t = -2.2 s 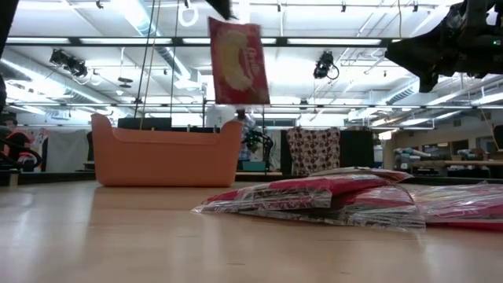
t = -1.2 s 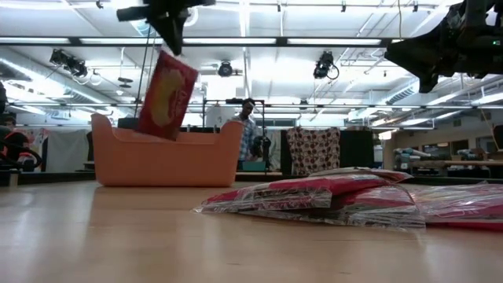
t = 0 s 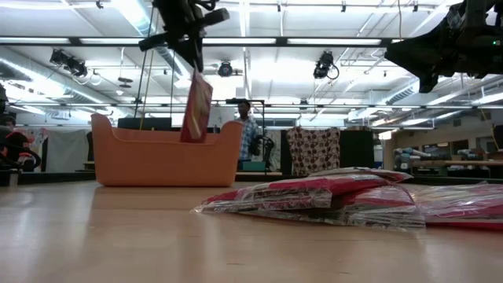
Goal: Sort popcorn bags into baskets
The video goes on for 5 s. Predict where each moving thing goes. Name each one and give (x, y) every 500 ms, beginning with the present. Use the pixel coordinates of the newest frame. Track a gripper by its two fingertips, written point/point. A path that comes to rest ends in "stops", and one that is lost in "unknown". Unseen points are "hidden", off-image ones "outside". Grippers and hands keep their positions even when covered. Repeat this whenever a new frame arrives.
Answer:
red popcorn bag: (196, 112) (203, 112) (205, 114) (204, 130) (185, 138) hidden hidden hidden hidden hidden hidden
red popcorn bag: (358, 176) (358, 176) (358, 176) (358, 176) (358, 176) (358, 176) (358, 176) (358, 176) (355, 176) (347, 175) (339, 174)
red popcorn bag: (292, 193) (292, 193) (292, 193) (292, 193) (292, 193) (292, 193) (292, 193) (292, 193) (289, 194) (282, 194) (274, 195)
robot's left gripper: (202, 72)/(202, 72) (203, 69)/(203, 69) (205, 69)/(205, 69) (190, 92)/(190, 92) (151, 108)/(155, 109) (168, 108)/(179, 109) (225, 107)/(235, 104) (306, 140)/(326, 133) (336, 142)/(355, 151) (337, 165)/(350, 177) (333, 179)/(333, 179)

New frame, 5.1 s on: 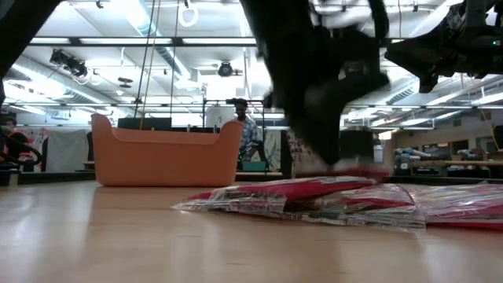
red popcorn bag: (338, 174) (288, 101) (252, 85) (219, 82) (177, 119) (173, 126) (181, 129) (189, 134) (176, 138) (172, 147) (172, 147)
robot's left gripper: (334, 163)/(335, 163) (286, 53)/(286, 52) (262, 8)/(262, 8) (209, 33)/(209, 33) (185, 86)/(186, 86) (190, 94)/(191, 94) (221, 64)/(222, 64) (177, 106)/(178, 106) (144, 112)/(145, 113) (144, 114)/(152, 117) (218, 79)/(222, 78)

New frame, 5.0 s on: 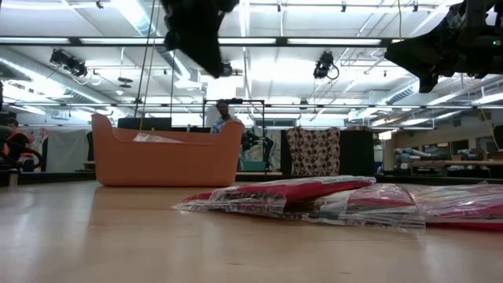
red popcorn bag: (273, 195) (273, 195) (273, 195) (273, 195) (273, 195) (273, 195) (271, 195) (269, 195) (267, 196) (270, 181) (257, 145)
red popcorn bag: (343, 207) (343, 207) (343, 207) (343, 207) (343, 207) (343, 207) (342, 207) (341, 207) (340, 207) (324, 205) (324, 205)
robot's left gripper: (218, 79)/(222, 78) (228, 50)/(229, 50) (219, 53)/(218, 53) (199, 59)/(198, 58) (185, 49)/(184, 48) (163, 32)/(162, 30) (161, 42)/(160, 40) (162, 45)/(161, 42) (161, 51)/(160, 48) (159, 47)/(158, 44) (165, 63)/(160, 57)
robot's right gripper: (385, 49)/(383, 56) (385, 49)/(383, 56) (386, 47)/(383, 53) (394, 19)/(390, 28) (379, 11)/(376, 20) (338, 15)/(336, 23) (301, 52)/(299, 57) (327, 122)/(314, 121) (349, 193)/(325, 181) (330, 168)/(328, 167) (286, 117)/(286, 117)

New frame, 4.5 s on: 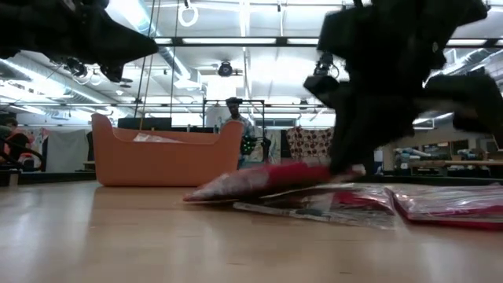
red popcorn bag: (270, 181) (257, 145) (256, 146) (244, 131) (241, 116) (239, 100) (215, 84) (187, 69) (174, 94) (177, 111) (172, 126)
robot's left gripper: (159, 47)/(158, 44) (165, 63)/(160, 57) (196, 92)/(187, 92) (215, 115)/(211, 120) (215, 114)/(214, 114) (220, 94)/(220, 93) (194, 84)/(195, 83) (168, 60)/(168, 58) (160, 81)/(161, 80) (166, 106)/(167, 105) (162, 123)/(165, 119)
robot's right gripper: (330, 168)/(328, 167) (286, 117)/(286, 117) (275, 116)/(275, 116) (265, 98)/(265, 98) (259, 81)/(259, 84) (263, 69)/(264, 74) (250, 39)/(251, 46) (252, 41)/(253, 48) stops

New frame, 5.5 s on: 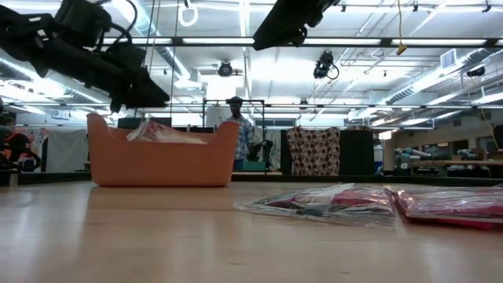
red popcorn bag: (324, 205) (324, 205) (324, 205) (324, 205) (322, 205) (310, 202) (287, 180) (261, 145) (251, 130) (234, 117) (219, 103)
robot's left gripper: (166, 107)/(171, 101) (176, 63)/(173, 53) (177, 60)/(174, 48) (178, 60)/(176, 51) (177, 61)/(176, 52) (177, 61)/(176, 52) (170, 54)/(163, 43) (173, 72)/(166, 63) (180, 95)/(166, 88) (185, 97)/(172, 92) (185, 99)/(177, 96)
robot's right gripper: (255, 40)/(255, 48) (277, 68)/(274, 75) (363, 156)/(344, 151) (391, 194)/(354, 178) (394, 201)/(356, 183) (380, 203)/(362, 194) (355, 176)/(354, 176) (309, 127)/(309, 127) (289, 104)/(289, 104) (271, 94)/(271, 94) (246, 68)/(246, 69)

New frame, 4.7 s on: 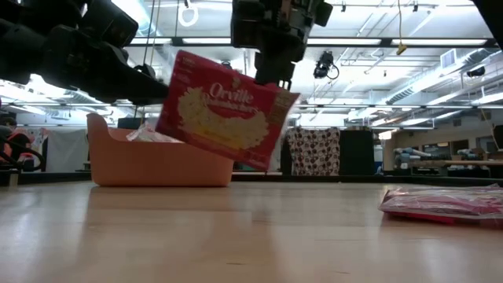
red popcorn bag: (225, 111) (215, 97) (204, 80) (193, 64) (180, 60) (170, 83) (169, 117) (168, 125) (169, 125) (168, 129) (163, 138)
robot's left gripper: (185, 98)/(172, 93) (186, 100)/(183, 99) (187, 89)/(187, 89) (168, 66)/(168, 65) (158, 65)/(158, 65) (148, 82)/(149, 81) (146, 102)/(148, 98) (143, 102)/(147, 97) (146, 96)/(148, 92) (150, 112)/(152, 109) (143, 108)/(150, 104)
robot's right gripper: (257, 82)/(257, 82) (242, 69)/(242, 70) (243, 34)/(243, 47) (254, 8)/(254, 22) (263, 16)/(263, 30) (255, 17)/(256, 29) (250, 27)/(251, 39) (250, 27)/(250, 38) (250, 23)/(250, 35) (247, 17)/(247, 30) (250, 18)/(249, 31)

